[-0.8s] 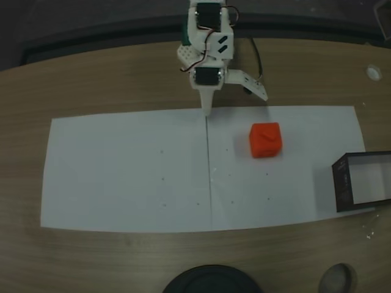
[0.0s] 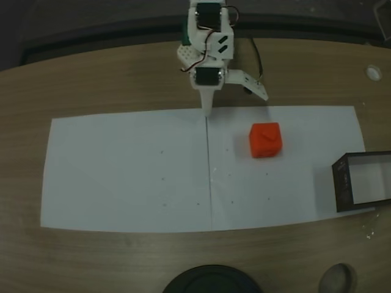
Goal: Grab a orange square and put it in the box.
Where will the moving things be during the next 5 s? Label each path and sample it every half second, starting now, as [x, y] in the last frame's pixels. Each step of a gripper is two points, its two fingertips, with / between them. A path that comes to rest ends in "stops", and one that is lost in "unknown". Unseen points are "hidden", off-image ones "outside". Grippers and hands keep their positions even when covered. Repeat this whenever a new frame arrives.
orange cube: [266, 140] [266, 140] [266, 140] [266, 140] [266, 140] [266, 140] [279, 142] [367, 137] hidden [390, 150] [390, 152]
gripper: [206, 126]/[206, 126] [237, 128]/[232, 123] [261, 101]/[250, 104] [289, 120]/[269, 103] [286, 130]/[260, 102] [270, 147]/[250, 116] [273, 150]/[263, 136] [385, 148]/[363, 148] outside outside outside

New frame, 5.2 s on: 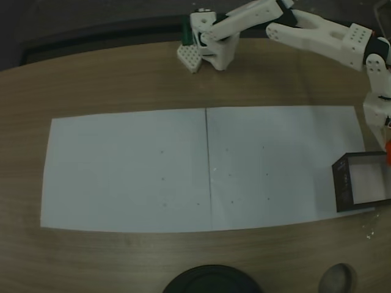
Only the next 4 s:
orange cube: [390, 153] [390, 154] [374, 173] [365, 183] stops
gripper: outside outside outside/[385, 150] [365, 172]/[365, 172] outside outside outside [219, 54]/[219, 54] [204, 128]/[204, 128]

